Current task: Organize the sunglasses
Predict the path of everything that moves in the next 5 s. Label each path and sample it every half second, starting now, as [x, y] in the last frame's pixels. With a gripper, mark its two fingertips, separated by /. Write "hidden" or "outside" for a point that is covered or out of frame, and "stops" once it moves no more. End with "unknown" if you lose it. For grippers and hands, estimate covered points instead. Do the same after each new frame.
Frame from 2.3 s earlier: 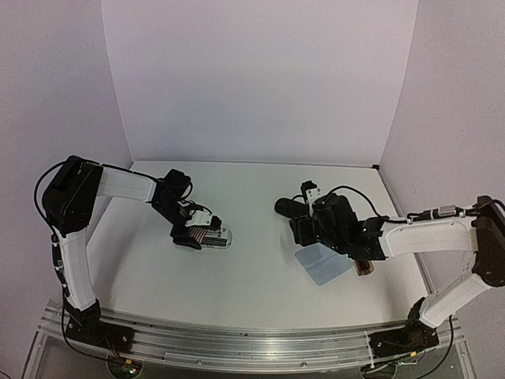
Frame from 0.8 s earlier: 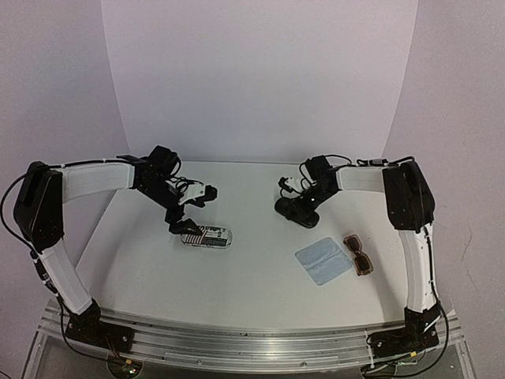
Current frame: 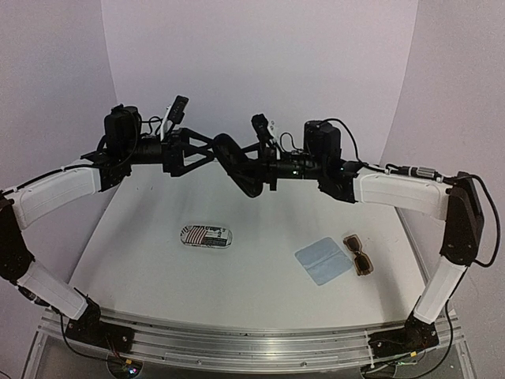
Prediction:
black glasses case: [238, 165] [233, 165] [229, 166] [228, 166] [228, 172] [229, 178] [232, 178] [231, 178] [227, 177] stops
robot's left gripper: [214, 144]/[213, 156] [220, 141]/[213, 153] [223, 142]/[217, 158] [222, 147]/[218, 157] [223, 155]/[219, 162] [223, 156]/[220, 164] [224, 158]/[222, 165] [223, 157]/[222, 165] [219, 159]/[222, 162] stops
robot's right gripper: [229, 171]/[234, 157] [229, 168]/[231, 155] [223, 171]/[224, 158] [220, 173]/[220, 161] [221, 181]/[222, 164] [225, 187]/[228, 173] [231, 186]/[237, 174] [241, 183]/[248, 172] [244, 183]/[259, 171] [239, 193]/[255, 179] [236, 195]/[251, 181]

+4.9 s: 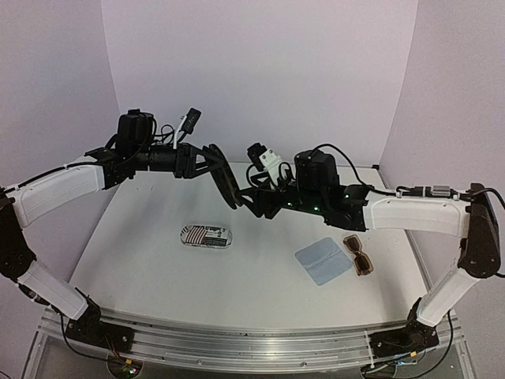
black glasses case: [224, 176] [223, 175] [225, 173] [237, 179] [258, 216] [259, 237] [256, 255] stops
robot's left gripper: [216, 160]/[221, 163] [215, 160]/[220, 162] [213, 160]/[218, 161] [217, 172]/[218, 179] [210, 173]/[208, 188] [205, 182]/[209, 198] [204, 182]/[209, 200] stops
robot's right gripper: [236, 195]/[251, 182] [233, 195]/[245, 185] [238, 187]/[241, 185] [257, 188]/[258, 186] [281, 211]/[281, 210] [278, 239]/[278, 238] [270, 242]/[270, 241] [266, 242]/[266, 234] [263, 242]/[265, 232] [257, 246]/[260, 238] [235, 256]/[237, 253]

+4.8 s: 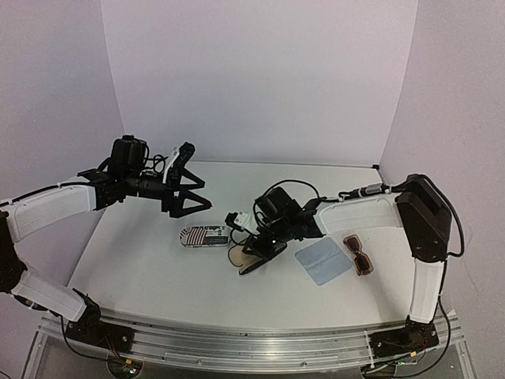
light blue cleaning cloth: [324, 261] [324, 261] [324, 261] [324, 261] [324, 261] [320, 261] [309, 273] [285, 304] stops
robot's left gripper: [203, 184]/[208, 203] [203, 183]/[208, 203] [203, 183]/[208, 203] [203, 183]/[208, 203] [201, 188]/[206, 208] [202, 188]/[206, 208] [202, 191]/[206, 212] [218, 226]/[212, 255] [243, 292]/[235, 307] [263, 307]/[250, 323] [263, 309]/[261, 312]
robot's right gripper: [244, 252]/[247, 247] [235, 252]/[238, 249] [237, 248]/[240, 245] [230, 234]/[236, 229] [306, 231]/[316, 231] [331, 269]/[332, 269] [302, 286]/[302, 286] [273, 320]/[273, 320] [288, 284]/[299, 285] [308, 304]/[321, 303] [307, 304]/[319, 301]

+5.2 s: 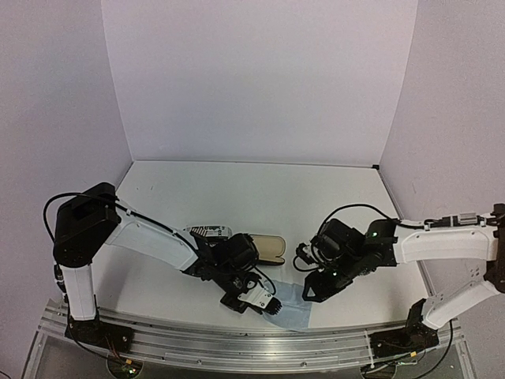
light blue cleaning cloth: [286, 305] [280, 305] [275, 305] [273, 306] [272, 303] [270, 299] stops
robot's left gripper: [262, 310]/[261, 311] [251, 298]/[251, 299] [245, 301]/[245, 302] [245, 300]/[245, 301] [244, 299]/[244, 300] [241, 303]/[241, 303] [243, 292]/[243, 293] [249, 282]/[249, 290] [252, 294]/[246, 308] [256, 292]/[253, 299] [255, 296]/[251, 306]
robot's right gripper: [303, 298]/[314, 293] [286, 297]/[287, 280] [275, 329]/[279, 313] [272, 330]/[279, 316] [277, 325]/[277, 324] [282, 299]/[282, 299] [290, 293]/[290, 293] [287, 291]/[287, 291] [284, 290]/[284, 290] [287, 294]/[287, 294] [288, 292]/[288, 292]

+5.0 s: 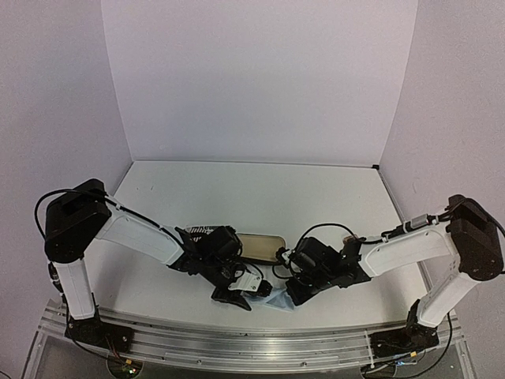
light blue cleaning cloth: [270, 297] [270, 297] [270, 297] [269, 297] [269, 297] [270, 295] [270, 294] [269, 294] [269, 294] [270, 294] [268, 282]
robot's left gripper: [255, 296]/[250, 307] [255, 297]/[254, 301] [251, 298]/[251, 299] [252, 288]/[252, 289] [248, 287]/[248, 287] [245, 283]/[247, 286] [246, 282]/[247, 288] [252, 289]/[247, 301] [250, 297]/[247, 303] [250, 296]/[249, 297] [247, 268]/[247, 269]
robot's right gripper: [288, 292]/[288, 292] [288, 293]/[288, 292] [289, 292]/[289, 292] [289, 292]/[289, 292] [289, 292]/[289, 292] [288, 290]/[291, 289] [289, 284]/[296, 279] [284, 312]/[291, 305] [284, 312]/[290, 307] [289, 308]/[289, 308] [286, 281]/[286, 280]

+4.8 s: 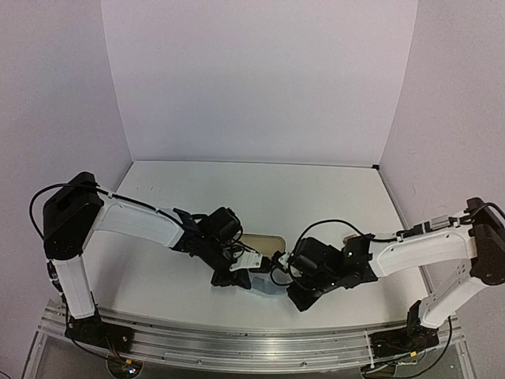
light blue cleaning cloth: [268, 284] [268, 278] [258, 268] [232, 266] [236, 295] [238, 301] [239, 301] [241, 273] [247, 239] [251, 241] [252, 242]
robot's left gripper: [249, 285]/[248, 285] [245, 255]/[245, 256] [238, 260]/[237, 268] [209, 220]/[210, 235] [208, 282]/[203, 299] [223, 291]/[216, 307] [221, 304]/[220, 307] [226, 261]/[226, 262] [229, 229]/[228, 230] [233, 234]/[233, 235] [242, 235]/[241, 247]
robot's right gripper: [290, 296]/[290, 296] [286, 272]/[286, 271] [278, 263]/[278, 263] [233, 251]/[233, 251] [260, 316]/[260, 316] [257, 310]/[257, 309] [258, 309]/[258, 309] [264, 281]/[264, 280] [274, 242]/[274, 242] [279, 248]/[279, 248] [268, 234]/[268, 234]

